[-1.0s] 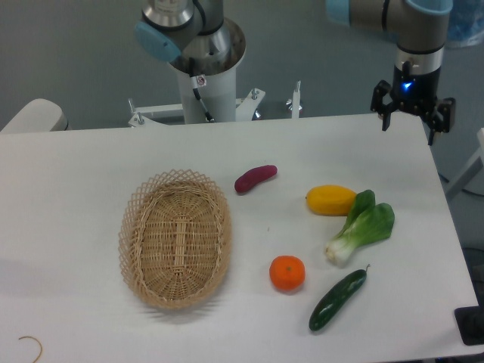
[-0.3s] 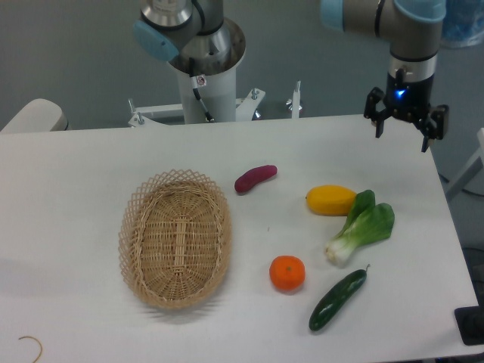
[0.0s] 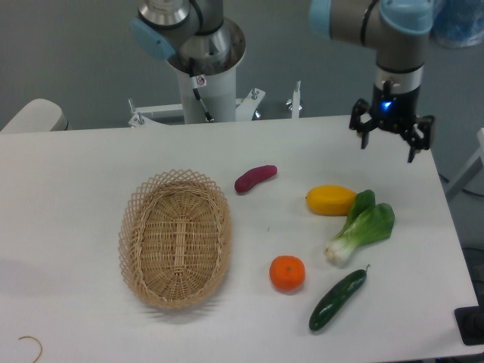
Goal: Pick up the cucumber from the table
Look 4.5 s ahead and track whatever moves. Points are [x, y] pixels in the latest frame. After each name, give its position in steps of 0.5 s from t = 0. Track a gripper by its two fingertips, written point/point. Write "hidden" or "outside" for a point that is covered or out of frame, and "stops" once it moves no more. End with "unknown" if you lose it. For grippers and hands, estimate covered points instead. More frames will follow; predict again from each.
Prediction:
dark green cucumber: [337, 299] [337, 299] [337, 299] [337, 299] [337, 299] [337, 299] [340, 306] [351, 267] [362, 227] [374, 192]
gripper: [410, 159]/[367, 147] [371, 196]/[330, 183] [359, 265]/[320, 246] [364, 297]/[329, 272] [363, 298]/[327, 274] [363, 303]/[327, 280] [347, 295]/[347, 295] [352, 290]/[352, 290] [364, 228]/[364, 228] [386, 166]/[386, 166]

